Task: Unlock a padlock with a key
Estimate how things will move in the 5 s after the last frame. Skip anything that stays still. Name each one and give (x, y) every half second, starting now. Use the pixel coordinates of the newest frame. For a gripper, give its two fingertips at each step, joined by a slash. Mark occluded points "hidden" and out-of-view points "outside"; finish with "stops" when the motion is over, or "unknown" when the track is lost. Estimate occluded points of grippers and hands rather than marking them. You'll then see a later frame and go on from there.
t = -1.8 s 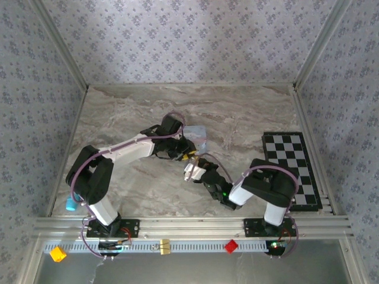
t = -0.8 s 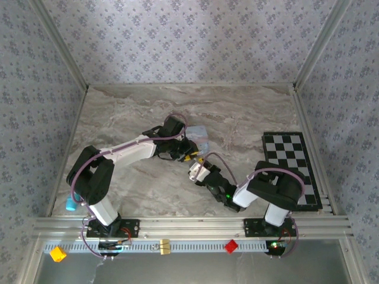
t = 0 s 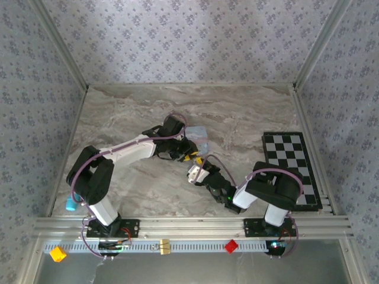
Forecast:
small black padlock: (192, 156) (192, 156) (194, 155) (195, 154) (195, 153) (195, 152) (197, 149) (198, 148) (200, 151) (196, 158) (186, 165)
small silver key: (195, 161) (195, 160) (198, 159) (200, 158) (201, 157) (200, 155) (201, 151) (202, 151) (204, 154) (199, 161) (187, 170)
robot's left gripper: (193, 155)/(197, 152) (193, 155)/(197, 152) (195, 153)/(200, 149) (197, 153)/(200, 149) (197, 152)/(201, 148) (198, 150)/(202, 146) (200, 146)/(203, 142) (201, 143)/(204, 138) (201, 142)/(204, 138) (198, 155)/(202, 151) (181, 165)/(187, 163)
robot's right gripper: (194, 162)/(197, 159) (195, 161)/(197, 159) (198, 160)/(199, 159) (199, 160)/(200, 159) (200, 158)/(201, 158) (201, 156)/(201, 156) (201, 152)/(201, 152) (203, 148)/(203, 148) (205, 147)/(205, 147) (213, 145)/(215, 148) (224, 148)/(231, 150)

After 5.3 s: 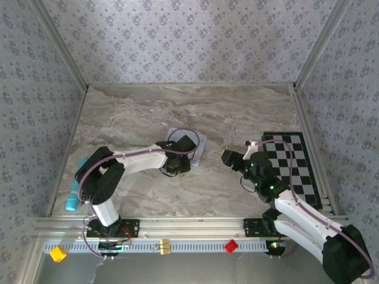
blue cartoon tin box: (185, 147) (185, 147) (185, 147) (187, 144) (189, 142) (191, 140) stops
small black padlock: (181, 169) hidden (179, 168) (183, 164) (187, 161) (190, 157) (190, 157) (190, 156) stops
small silver key: (181, 175) (180, 176) (180, 176) (182, 172) (184, 168) (185, 164) (185, 164) (185, 163) (186, 162) stops
robot's left gripper: (180, 168)/(186, 167) (176, 166)/(189, 165) (145, 142)/(159, 139) (157, 142)/(169, 139) (168, 146)/(179, 144) (172, 148)/(183, 145) (173, 148)/(183, 144) (174, 147)/(184, 143) stops
robot's right gripper: (223, 151)/(231, 153) (223, 152)/(231, 153) (216, 156)/(224, 156) (186, 162)/(195, 161) (189, 149)/(197, 150) (200, 152)/(207, 152) (199, 154)/(203, 155) (194, 153)/(197, 155) (195, 152)/(197, 154) (194, 151)/(195, 151) (197, 151)/(197, 151)

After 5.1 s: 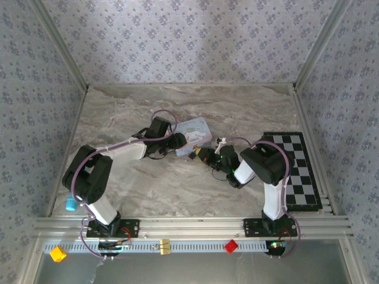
small black padlock: (193, 154) (195, 153) (198, 152) (211, 151) (233, 144) (244, 149) (243, 149) (240, 147) (237, 143) (235, 140) (235, 140)
small silver key: (188, 160) (189, 158) (193, 157) (205, 156) (229, 148) (241, 154) (242, 154) (239, 152) (236, 149) (234, 146) (234, 146)
robot's left gripper: (175, 146)/(185, 141) (177, 147)/(187, 142) (177, 147)/(187, 142) (174, 148)/(184, 142) (154, 145)/(165, 142) (131, 149)/(145, 148) (127, 154)/(143, 154) (124, 153)/(140, 153) (123, 153)/(140, 153) (121, 153)/(138, 153) (108, 156)/(130, 151)
robot's right gripper: (198, 151)/(198, 151) (200, 150)/(200, 150) (203, 148)/(203, 148) (212, 148)/(212, 148) (235, 138)/(235, 138) (248, 143)/(248, 143) (245, 143)/(245, 143) (241, 141)/(241, 141) (235, 135)/(235, 135) (230, 133)/(238, 133) (222, 130)/(243, 126)

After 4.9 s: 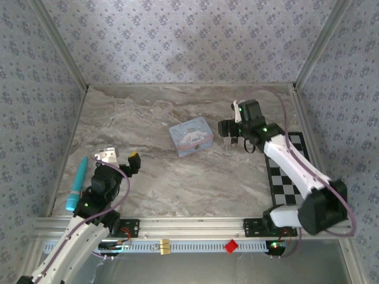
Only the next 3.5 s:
robot's left gripper: (112, 154)/(133, 151) (96, 154)/(117, 145) (94, 146)/(116, 138) (103, 141)/(125, 139) (109, 137)/(129, 136) (107, 134)/(127, 132) stops
robot's right gripper: (222, 126)/(240, 124) (237, 138)/(260, 135) (256, 140)/(279, 143) (259, 140)/(281, 144) (258, 139)/(280, 142) (251, 137)/(272, 136) stops

